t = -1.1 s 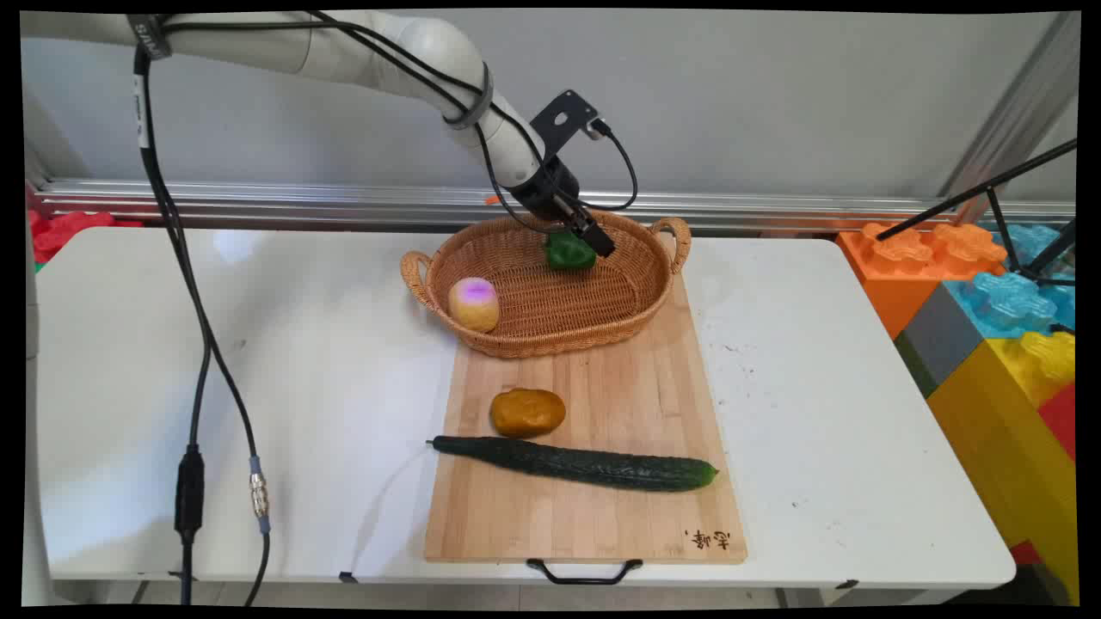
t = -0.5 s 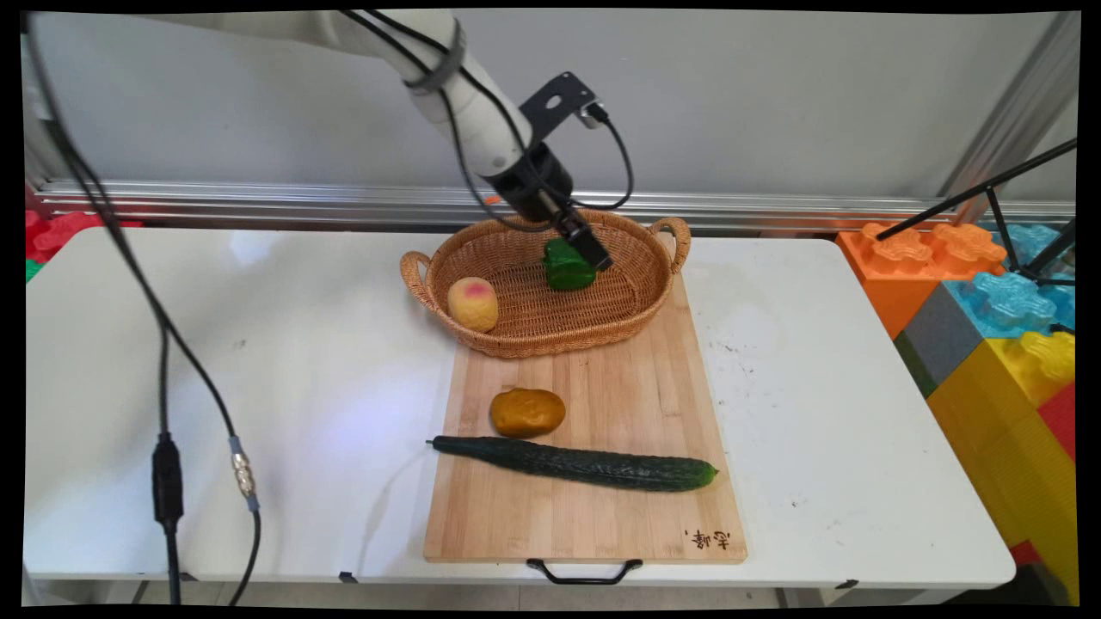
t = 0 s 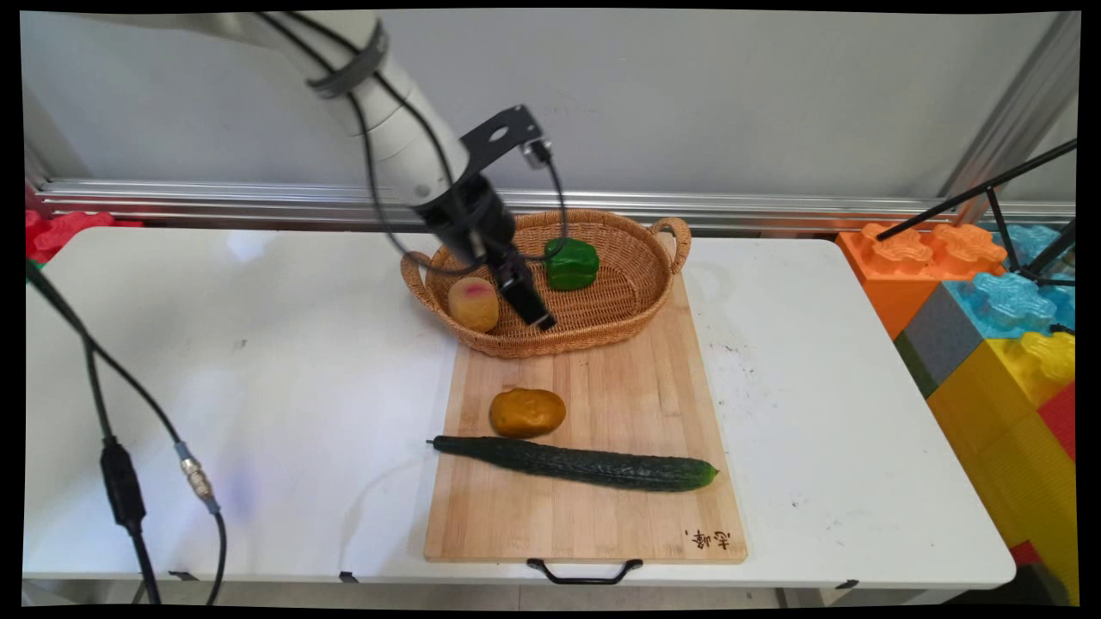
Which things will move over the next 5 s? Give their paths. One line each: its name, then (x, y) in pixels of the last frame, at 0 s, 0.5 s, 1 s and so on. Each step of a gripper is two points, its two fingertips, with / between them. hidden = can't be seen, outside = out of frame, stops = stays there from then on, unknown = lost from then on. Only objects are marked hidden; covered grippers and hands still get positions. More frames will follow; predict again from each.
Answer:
brown potato: (526, 413) (526, 413) (526, 413) (526, 413) (527, 411) (534, 401) (544, 387) (561, 304) (567, 266) (579, 261) (599, 278)
black robot gripper: (547, 325)/(532, 279) (516, 380)/(507, 322) (509, 414)/(504, 352) (522, 425)/(519, 364) (531, 428)/(528, 377) (539, 420)/(536, 376) (549, 406)/(544, 364) (566, 322)/(558, 285) (574, 280)/(564, 249) (586, 272)/(575, 245) (606, 286)/(594, 260)

